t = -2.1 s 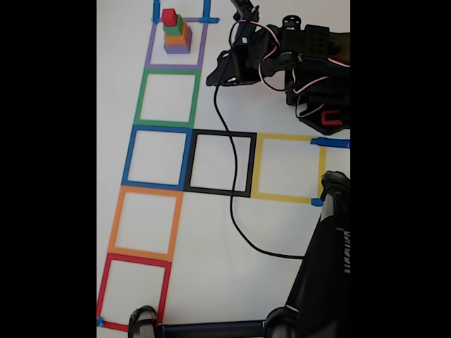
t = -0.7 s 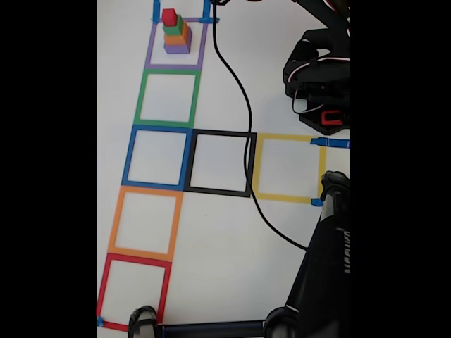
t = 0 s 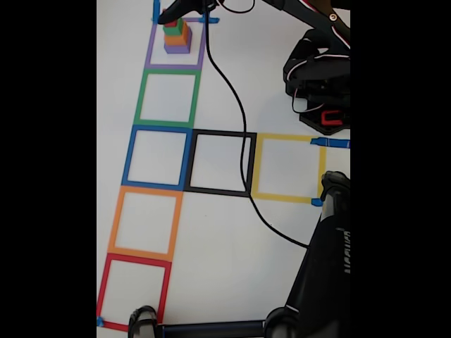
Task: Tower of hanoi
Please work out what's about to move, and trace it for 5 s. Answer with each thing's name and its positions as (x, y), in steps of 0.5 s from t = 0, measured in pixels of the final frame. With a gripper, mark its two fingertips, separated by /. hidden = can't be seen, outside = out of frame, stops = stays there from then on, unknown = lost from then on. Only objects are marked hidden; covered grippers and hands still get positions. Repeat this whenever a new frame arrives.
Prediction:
black robot gripper: (159, 22)/(176, 0) (149, 24)/(171, 0) (157, 32)/(179, 1) (157, 37)/(180, 2) (155, 36)/(176, 3) (156, 33)/(174, 7) (158, 30)/(171, 11) (160, 25)/(171, 11) (160, 26)/(169, 12) (158, 27)/(167, 13) (158, 30)/(166, 14)

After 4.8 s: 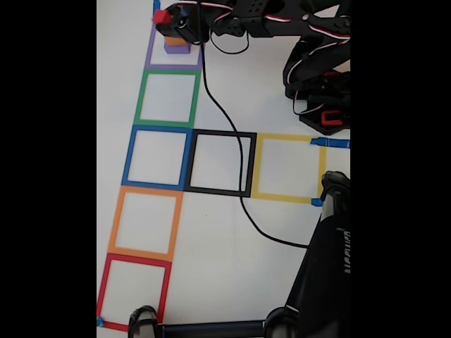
small red cube: (162, 18) (165, 27) (168, 35) (172, 49) (178, 68) (179, 83) (175, 89) (173, 93) stops
black robot gripper: (156, 26)/(165, 11) (161, 36)/(168, 19) (165, 46)/(171, 27) (169, 60)/(174, 40) (174, 78)/(179, 60) (175, 91)/(179, 75) (171, 98)/(175, 81) (167, 105)/(171, 84) (164, 98)/(168, 75) (179, 68)/(182, 43) outside

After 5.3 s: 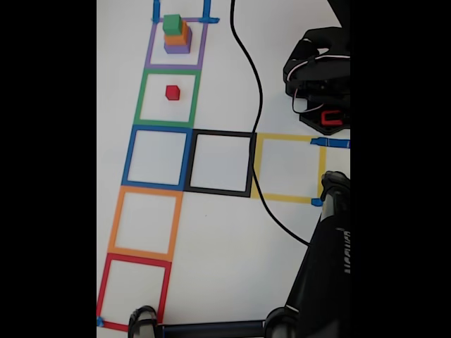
green cube: (173, 25) (173, 25) (173, 25) (173, 25) (173, 25) (173, 25) (172, 25) (172, 25) (170, 24) (169, 17) (172, 13)
black robot gripper: outside (192, 1)/(208, 0) (173, 17)/(191, 0) (160, 27)/(181, 0) (161, 38)/(182, 1) (161, 46)/(181, 7) (157, 51)/(175, 13) (159, 41)/(173, 14) (161, 32)/(172, 14) (160, 27)/(171, 8) (167, 25)/(175, 4)

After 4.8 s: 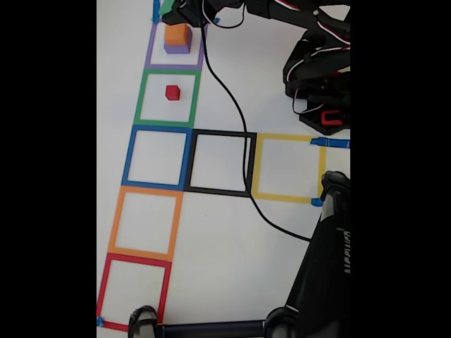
green cube: (169, 8) (177, 21) (186, 34) (172, 77) (168, 115) (173, 125) (164, 136) (162, 145) (164, 148) stops
black robot gripper: (162, 19)/(173, 0) (174, 35)/(180, 11) (185, 51)/(187, 21) (173, 92)/(173, 64) (168, 129)/(166, 105) (170, 137)/(168, 116) (162, 149)/(159, 127) (160, 156)/(157, 135) (162, 163)/(157, 137) (155, 161)/(150, 138) (174, 115)/(173, 99)

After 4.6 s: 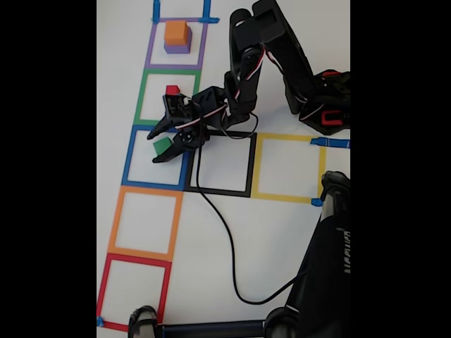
black robot gripper: (153, 161)/(148, 138) (179, 104)/(179, 89) (206, 47)/(209, 39) (222, 9)/(229, 4) (195, 41)/(203, 23) (168, 73)/(178, 42) (167, 84)/(175, 52) (167, 95)/(173, 62) (166, 106)/(171, 72) (166, 106)/(171, 75) (170, 108)/(174, 79)

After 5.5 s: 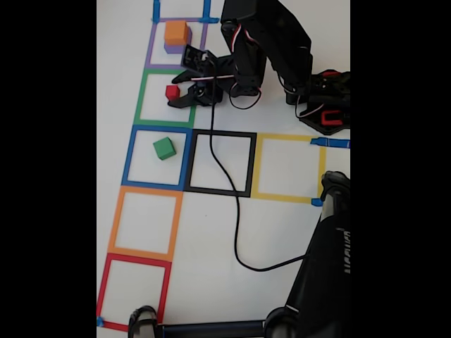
small red cube: (173, 93) (173, 91) (165, 83) (169, 69) (191, 53) (199, 70) (174, 118) (163, 134) (158, 142) (160, 144) (161, 144)
black robot gripper: (168, 104)/(172, 82) (168, 99)/(172, 83) (161, 92)/(165, 75) (167, 81)/(169, 59) (190, 68)/(190, 43) (199, 83)/(197, 60) (173, 128)/(171, 110) (163, 144)/(159, 127) (156, 151)/(154, 134) (159, 153)/(156, 135) (163, 164)/(155, 135)

